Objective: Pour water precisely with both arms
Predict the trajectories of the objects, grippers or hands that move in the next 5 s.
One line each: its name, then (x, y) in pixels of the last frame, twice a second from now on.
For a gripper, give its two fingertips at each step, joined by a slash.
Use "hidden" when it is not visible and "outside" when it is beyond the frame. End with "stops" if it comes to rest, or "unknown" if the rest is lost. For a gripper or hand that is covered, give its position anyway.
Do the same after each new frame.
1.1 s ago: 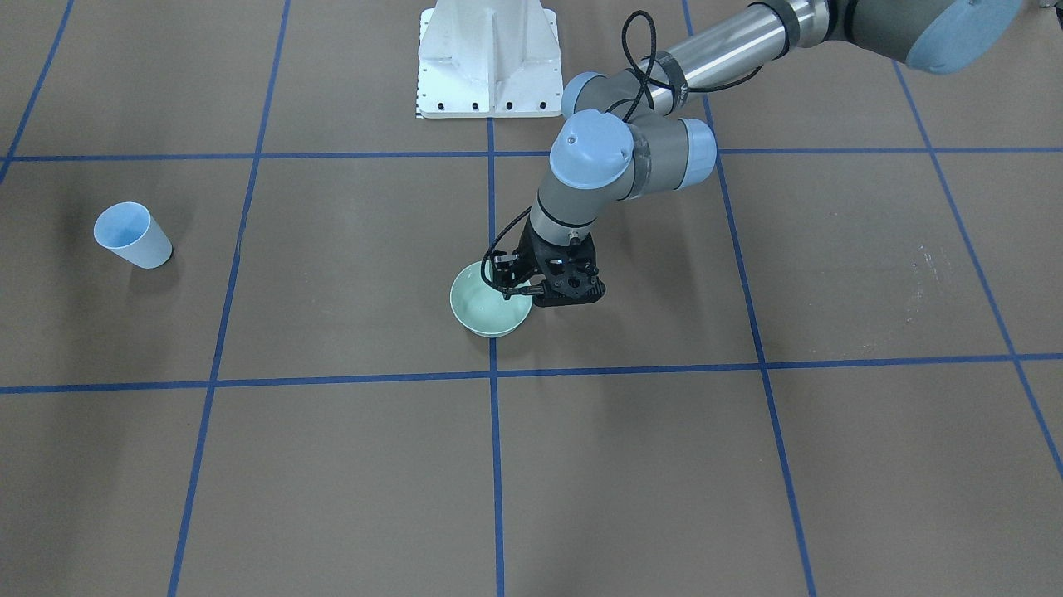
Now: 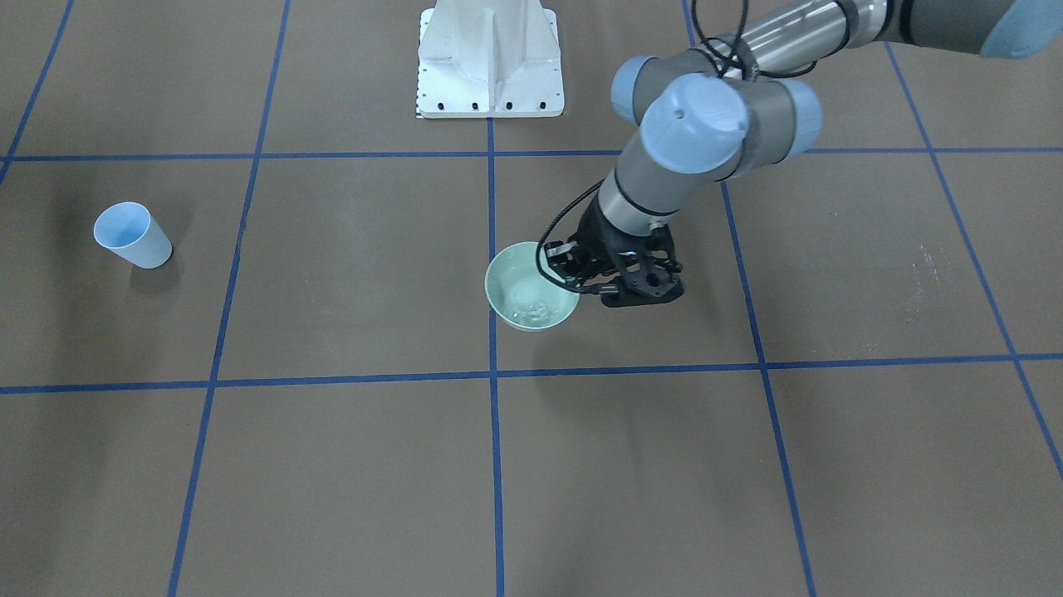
pale green bowl: (531, 287) (673, 252) (803, 222) (823, 233) (843, 244) (856, 251) stops
robot's left gripper: (570, 282)/(569, 283) (741, 244)/(740, 244) (837, 223)/(836, 223) (868, 240)/(867, 240) (881, 249)/(880, 249) (886, 252)/(885, 251) (898, 254)/(880, 253) (942, 260)/(889, 259) (1042, 236)/(966, 233) outside outside

